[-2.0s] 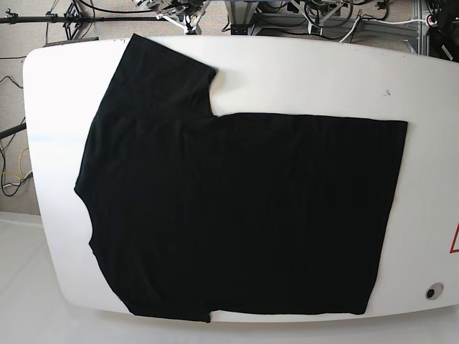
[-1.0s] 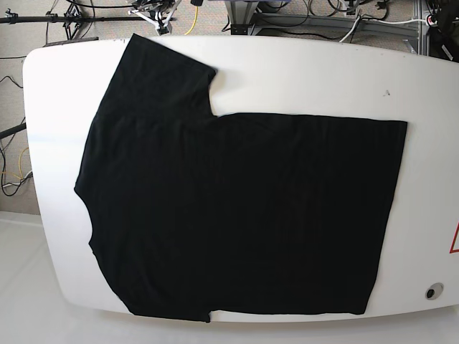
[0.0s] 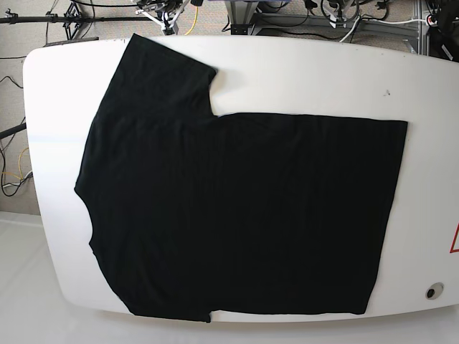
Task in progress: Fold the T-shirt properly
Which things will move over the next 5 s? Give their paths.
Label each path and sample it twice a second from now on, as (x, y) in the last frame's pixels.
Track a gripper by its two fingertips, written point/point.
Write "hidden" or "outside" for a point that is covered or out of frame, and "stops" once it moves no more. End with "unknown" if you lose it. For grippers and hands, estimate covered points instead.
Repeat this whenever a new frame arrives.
robot's left gripper: (333, 10)/(313, 10) outside outside outside outside outside outside outside (446, 5)/outside (412, 56)/(390, 38) (410, 62)/(387, 44)
robot's right gripper: (178, 10)/(177, 10) outside (173, 7)/(169, 8) (173, 0)/(170, 1) outside outside outside outside outside (86, 18)/(69, 21) (87, 29)/(67, 32)

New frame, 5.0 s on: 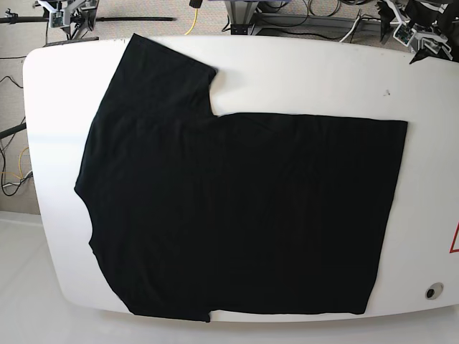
robot's left gripper: (410, 62)/(387, 44) (428, 62)/(405, 42) (392, 74)/(369, 53) (411, 94)/(387, 75) (415, 95)/(392, 76) (405, 97)/(382, 78) (408, 104)/(385, 84) (410, 105)/(388, 85) (411, 108)/(388, 88) stops
robot's right gripper: (87, 29)/(67, 32) (94, 32)/(74, 41) (117, 52)/(96, 59) (124, 53)/(104, 61) (131, 59)/(111, 68) (135, 72)/(115, 79) (134, 65)/(114, 73) (131, 71)/(111, 78) (130, 76)/(109, 82) (139, 75)/(118, 82) (150, 75)/(130, 81)

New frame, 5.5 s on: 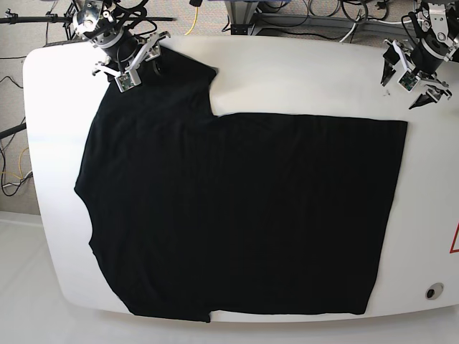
robot's left gripper: (408, 109)/(386, 89) (407, 108)/(384, 88) (408, 114)/(384, 95) (410, 116)/(386, 98) (407, 112)/(384, 94) (407, 114)/(384, 95) (409, 116)/(386, 98) (410, 120)/(386, 103) stops
robot's right gripper: (161, 76)/(142, 84) (156, 83)/(136, 90) (158, 80)/(138, 87) (155, 89)/(135, 97) (156, 95)/(137, 102) (140, 88)/(120, 93) (126, 92)/(106, 96) (136, 91)/(116, 95) (147, 86)/(127, 89) stops

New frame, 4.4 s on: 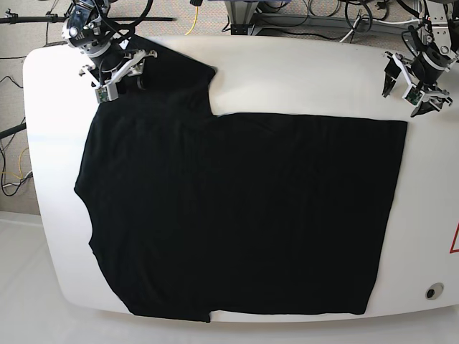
robot's left gripper: (410, 118)/(387, 101) (410, 120)/(386, 103) (410, 122)/(386, 105) (410, 122)/(385, 105) (409, 124)/(385, 106) (409, 125)/(385, 107) (406, 126)/(381, 110) (416, 123)/(391, 109) (409, 117)/(384, 105) stops
robot's right gripper: (147, 87)/(127, 91) (149, 88)/(129, 92) (132, 91)/(112, 94) (148, 94)/(128, 97) (147, 90)/(127, 93) (150, 92)/(131, 95) (152, 92)/(133, 95) (120, 86)/(100, 87) (134, 87)/(114, 90) (144, 88)/(125, 91) (146, 86)/(127, 87)

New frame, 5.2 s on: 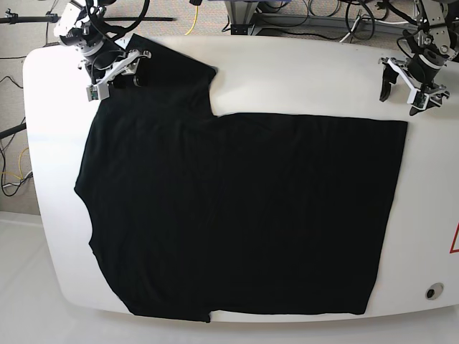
robot's right gripper: (144, 84)/(125, 86) (124, 86)/(105, 86) (141, 84)/(121, 86) (142, 77)/(123, 79) (144, 81)/(126, 81) (151, 81)/(133, 82) (153, 80)/(134, 82) (151, 80)/(132, 81) (152, 78)/(133, 80) (149, 77)/(131, 78) (146, 77)/(128, 78)

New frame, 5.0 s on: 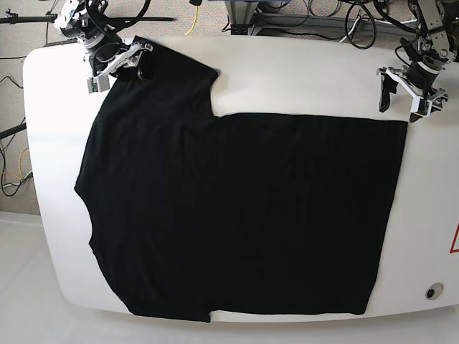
robot's right gripper: (146, 77)/(128, 78) (145, 76)/(127, 76) (143, 75)/(125, 75) (135, 75)/(116, 75) (133, 74)/(115, 75) (136, 74)/(118, 74) (137, 75)/(118, 75) (139, 74)/(120, 74) (145, 73)/(126, 73) stops

